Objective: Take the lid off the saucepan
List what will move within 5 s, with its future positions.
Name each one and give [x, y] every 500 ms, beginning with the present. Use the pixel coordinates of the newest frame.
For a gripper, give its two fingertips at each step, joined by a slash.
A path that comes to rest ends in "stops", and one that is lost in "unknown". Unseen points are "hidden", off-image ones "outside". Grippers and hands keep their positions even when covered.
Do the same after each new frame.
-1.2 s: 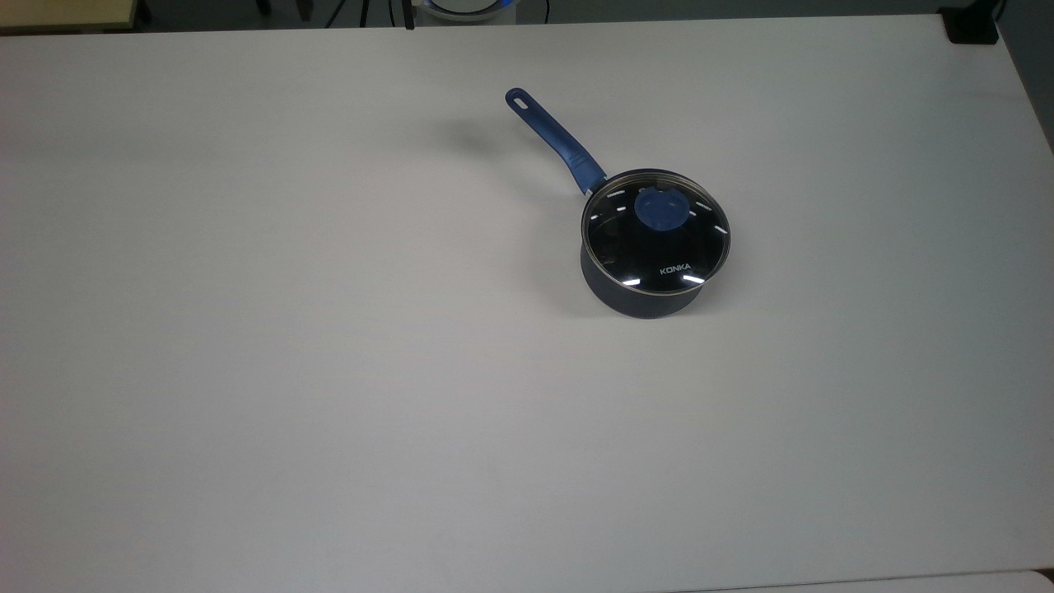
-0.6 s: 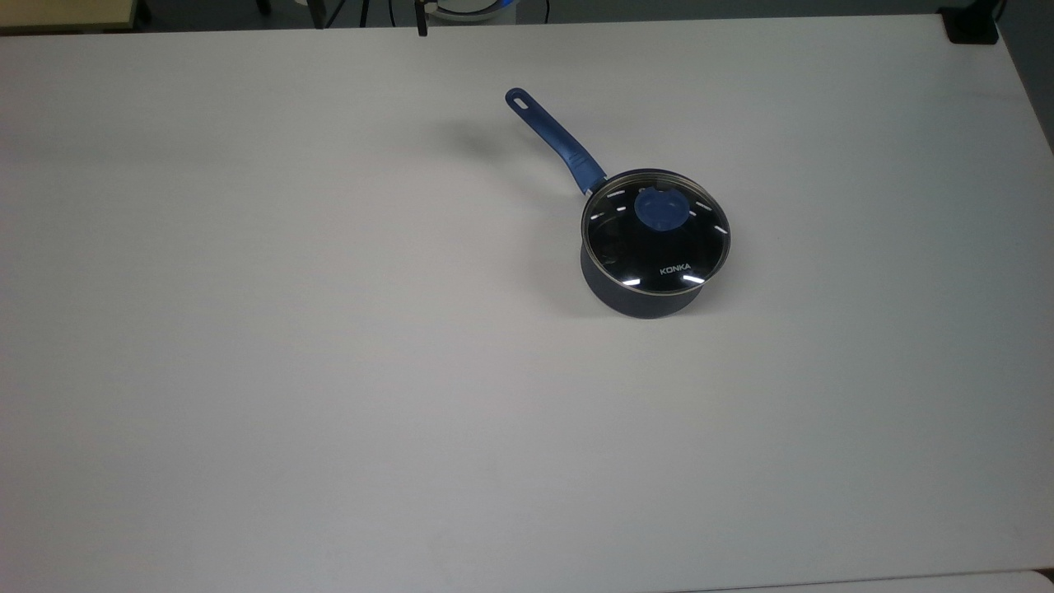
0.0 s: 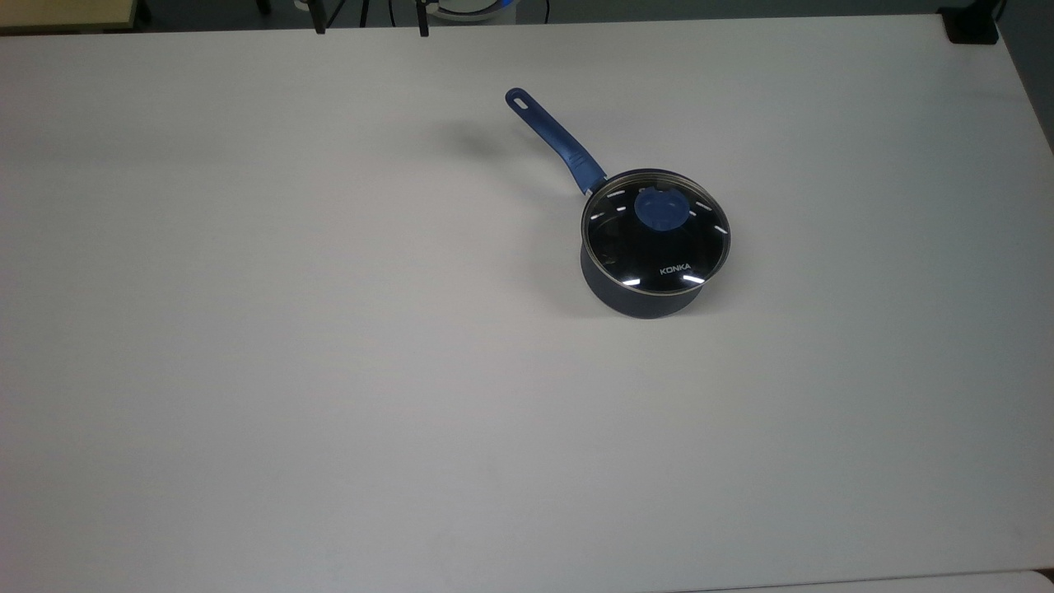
glass lid with blue knob: [655, 231] [655, 231] [655, 231] [655, 231] [667, 232] [679, 229] [657, 209] [491, 137] [383, 172] [353, 179] [363, 186]
gripper: [327, 29]/[419, 30] [390, 49]/[480, 44] [531, 111]/[615, 126] [619, 178]/[699, 189] [638, 214]/[712, 222] [649, 220]/[697, 227] [622, 195]/[673, 202] [450, 120]/[503, 117] [346, 167]/[393, 163] [320, 178]/[363, 174] [318, 183]/[376, 177]

